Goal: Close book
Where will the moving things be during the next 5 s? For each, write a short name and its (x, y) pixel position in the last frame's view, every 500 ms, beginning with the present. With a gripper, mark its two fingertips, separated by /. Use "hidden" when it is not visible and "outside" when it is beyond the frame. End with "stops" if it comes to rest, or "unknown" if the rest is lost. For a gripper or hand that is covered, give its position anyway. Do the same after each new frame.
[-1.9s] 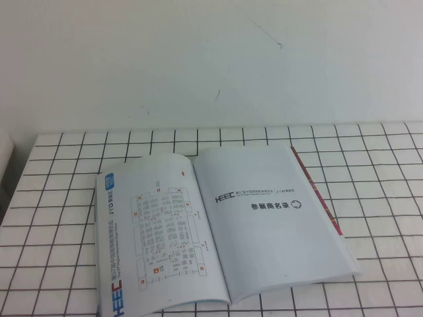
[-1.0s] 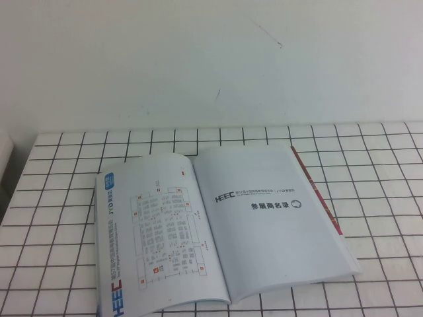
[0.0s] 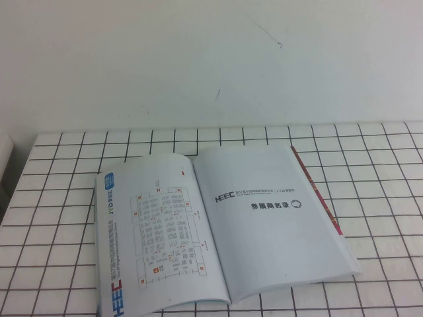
white HEEC catalogue book: (219, 227) (219, 227) (219, 227) (219, 227) (219, 227) (219, 227) (219, 227) (219, 227) (219, 227) (222, 226) (228, 224)
left gripper: outside outside outside outside outside outside (89, 220)/(91, 230) (92, 223)/(95, 232) (96, 228)/(99, 237) (110, 229)/(112, 238) (129, 226)/(132, 234)
right gripper: outside outside outside outside outside outside (311, 231)/(320, 246) (310, 240)/(318, 254) (309, 245)/(317, 258) stops

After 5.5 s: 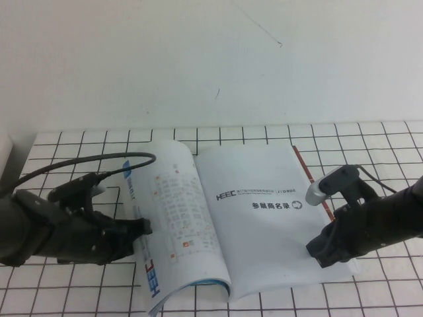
white HEEC catalogue book: (233, 221) (255, 214) (273, 209) (275, 213) stops
left gripper: (149, 223)/(151, 231) (178, 178)/(180, 188) (202, 142)/(202, 153) outside outside outside outside outside outside outside outside
right gripper: (308, 247)/(317, 260) (317, 208)/(323, 225) (324, 178)/(328, 197) outside outside outside outside outside outside outside outside

